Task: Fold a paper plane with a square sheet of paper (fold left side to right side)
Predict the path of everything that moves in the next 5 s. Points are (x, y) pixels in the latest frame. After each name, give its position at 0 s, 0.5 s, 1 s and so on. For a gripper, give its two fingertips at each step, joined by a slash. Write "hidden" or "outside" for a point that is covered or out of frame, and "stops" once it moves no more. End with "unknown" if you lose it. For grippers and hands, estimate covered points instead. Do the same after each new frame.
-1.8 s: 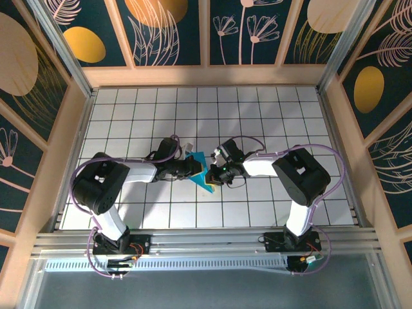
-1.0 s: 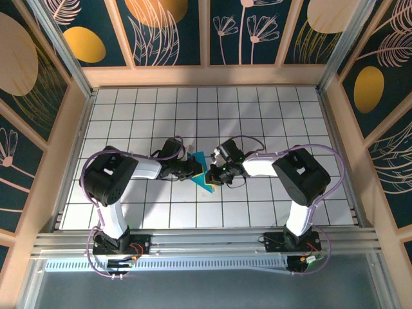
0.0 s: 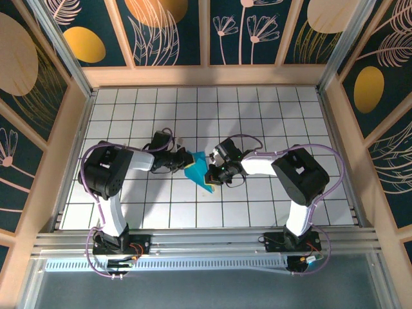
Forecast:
robot's left gripper: (194, 162)/(194, 162) (186, 150)/(186, 150) (180, 148)/(180, 148) (198, 163)/(198, 163) stops
robot's right gripper: (207, 185)/(207, 185) (207, 185)/(207, 185) (206, 184)/(206, 184) (206, 184)/(206, 184) (206, 184)/(206, 184) (206, 182)/(206, 182) (198, 174)/(198, 174) (199, 177)/(199, 177) (203, 183)/(203, 183) (205, 186)/(205, 186) (206, 189)/(206, 189)

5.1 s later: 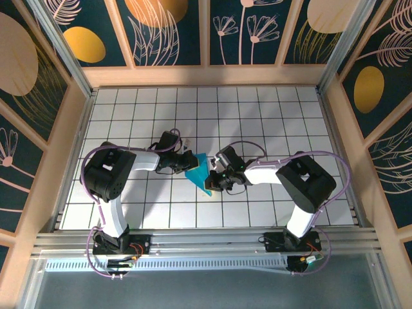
blue folded paper: (198, 171) (198, 171) (198, 171) (198, 171) (198, 171) (197, 171) (197, 170) (198, 169) (207, 151) (215, 127) (209, 130)
robot's left gripper: (197, 166)/(197, 165) (197, 166)/(197, 166) (197, 166)/(197, 166) (197, 166)/(197, 166) (197, 166)/(197, 166) (197, 165)/(197, 165) (186, 144)/(190, 142) (170, 151)/(178, 149) (170, 138)/(181, 133) (195, 114)/(198, 113) (205, 120)/(207, 119)
robot's right gripper: (206, 189)/(206, 189) (207, 192)/(208, 192) (209, 193)/(209, 193) (210, 195)/(210, 195) (212, 198)/(213, 198) (217, 181)/(220, 182) (204, 166)/(210, 167) (199, 167)/(203, 167) (212, 146)/(212, 146) (224, 126)/(224, 126) (217, 131)/(217, 131)

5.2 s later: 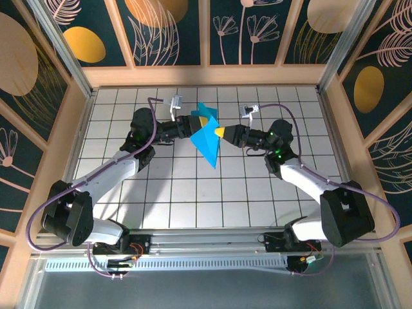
blue folded paper: (207, 132) (206, 129) (205, 126) (206, 126) (207, 126) (212, 120) hidden (227, 153) (225, 156) (223, 160) (223, 160)
robot's left gripper: (206, 120)/(207, 120) (204, 118)/(204, 118) (202, 115)/(202, 115) (202, 115)/(202, 115) (201, 116)/(203, 115) (176, 116)/(185, 114) (131, 119)/(149, 113) (125, 122)/(144, 115) (131, 124)/(149, 118) (142, 127)/(161, 121) (172, 135)/(185, 130)
robot's right gripper: (216, 131)/(216, 131) (219, 130)/(220, 130) (220, 139)/(226, 139) (210, 137)/(213, 136) (213, 132)/(213, 132) (220, 126)/(220, 126) (224, 127)/(224, 127) (226, 152)/(226, 152) (217, 163)/(218, 162) (208, 164)/(218, 160) (229, 152)/(243, 154)

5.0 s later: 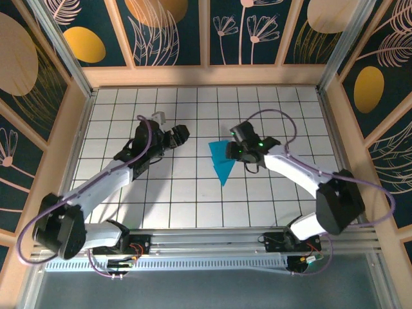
blue folded paper: (223, 160) (223, 160) (223, 160) (219, 163) (209, 167) (207, 169) (208, 172) stops
robot's left gripper: (173, 135)/(186, 130) (201, 152)/(209, 148) (210, 151)/(215, 148) (211, 151)/(212, 151) (200, 156)/(200, 156) (200, 159)/(200, 159) (199, 161)/(199, 161) (199, 163)/(199, 163) (189, 160)/(196, 160) (199, 171)/(208, 176) (205, 176)/(215, 184)
robot's right gripper: (230, 152)/(243, 154) (247, 145)/(257, 152) (249, 141)/(259, 149) (246, 143)/(254, 150) (225, 155)/(234, 157) (211, 168)/(218, 168) (214, 165)/(218, 165) (214, 159)/(217, 159) (217, 159)/(217, 159) (221, 160)/(221, 160) (221, 160)/(221, 160)

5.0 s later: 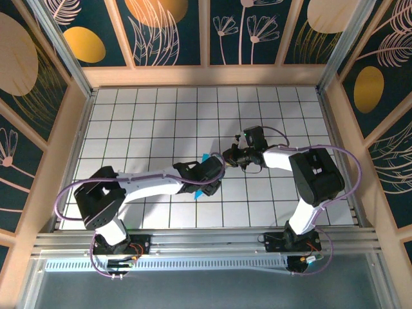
robot's right gripper: (221, 160)/(221, 160) (221, 160)/(221, 160) (221, 160)/(221, 160) (225, 153)/(229, 157) (227, 155)/(232, 160) (221, 159)/(225, 163) (222, 158)/(222, 158) stops

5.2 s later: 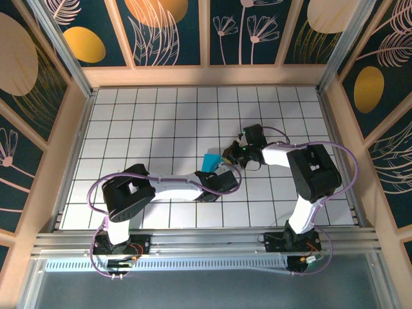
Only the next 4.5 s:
blue folded paper: (210, 172) (210, 172) (210, 172) (210, 172) (210, 172) (212, 171) (216, 165) (218, 162) (221, 162) (222, 164)
robot's left gripper: (207, 181)/(212, 185) (209, 181)/(214, 186) (207, 180)/(212, 185) (208, 181)/(212, 185) (209, 181)/(211, 183) (211, 182)/(211, 182) (213, 171)/(213, 171) (217, 169)/(217, 169) (219, 169)/(219, 169) (220, 172)/(220, 172)
robot's right gripper: (222, 158)/(222, 158) (222, 159)/(222, 159) (221, 158)/(221, 158) (221, 158)/(221, 158) (221, 158)/(221, 158) (226, 152)/(230, 157) (254, 145)/(261, 152) (254, 150)/(261, 156) (248, 152)/(255, 158) (237, 156)/(243, 161)

